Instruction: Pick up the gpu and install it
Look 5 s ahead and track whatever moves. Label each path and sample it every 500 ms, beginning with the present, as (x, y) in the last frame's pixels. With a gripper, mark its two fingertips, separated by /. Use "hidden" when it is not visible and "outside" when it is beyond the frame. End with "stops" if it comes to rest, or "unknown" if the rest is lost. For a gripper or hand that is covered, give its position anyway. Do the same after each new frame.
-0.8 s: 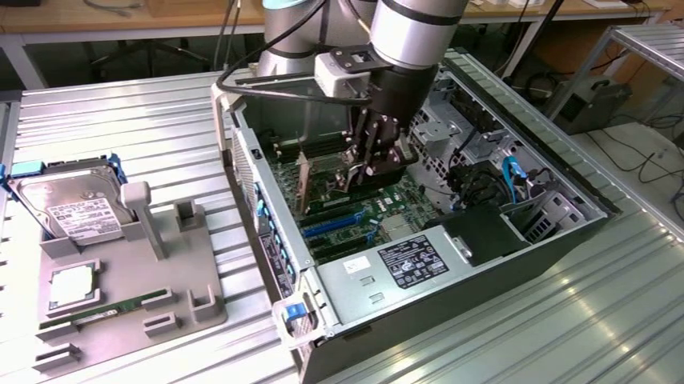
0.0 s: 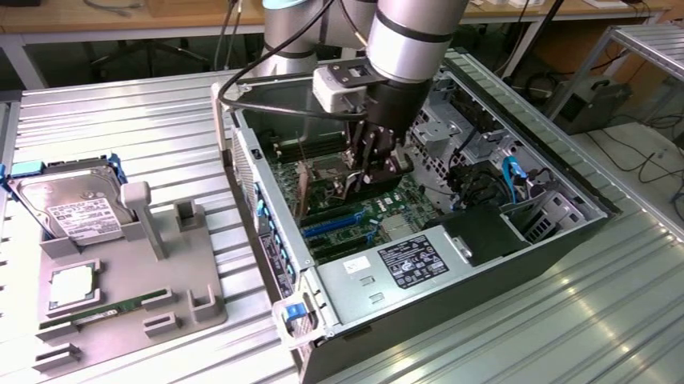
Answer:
graphics card: (351, 185) (346, 189) (342, 194) (338, 199) (335, 202) (334, 205) (333, 208) stops
gripper: (357, 180)/(362, 189) (348, 187)/(354, 196) (345, 193)/(350, 201) (342, 197)/(347, 205) (340, 200)/(345, 208) (339, 202)/(344, 211) (337, 205)/(342, 214) (337, 207)/(341, 216) stops

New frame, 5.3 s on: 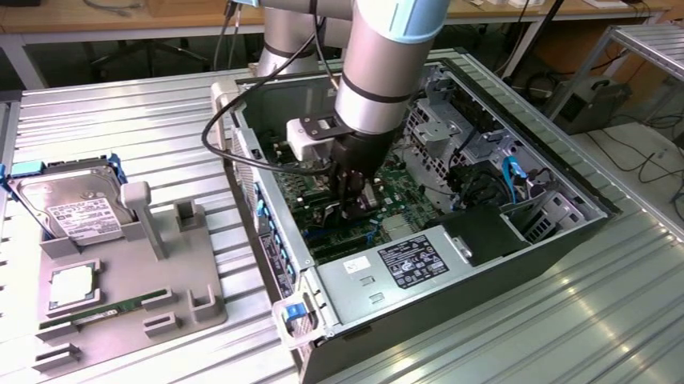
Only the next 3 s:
gripper: (334, 206)/(343, 222) (337, 196)/(345, 210) (337, 200)/(338, 202) (335, 202)/(335, 203) stops

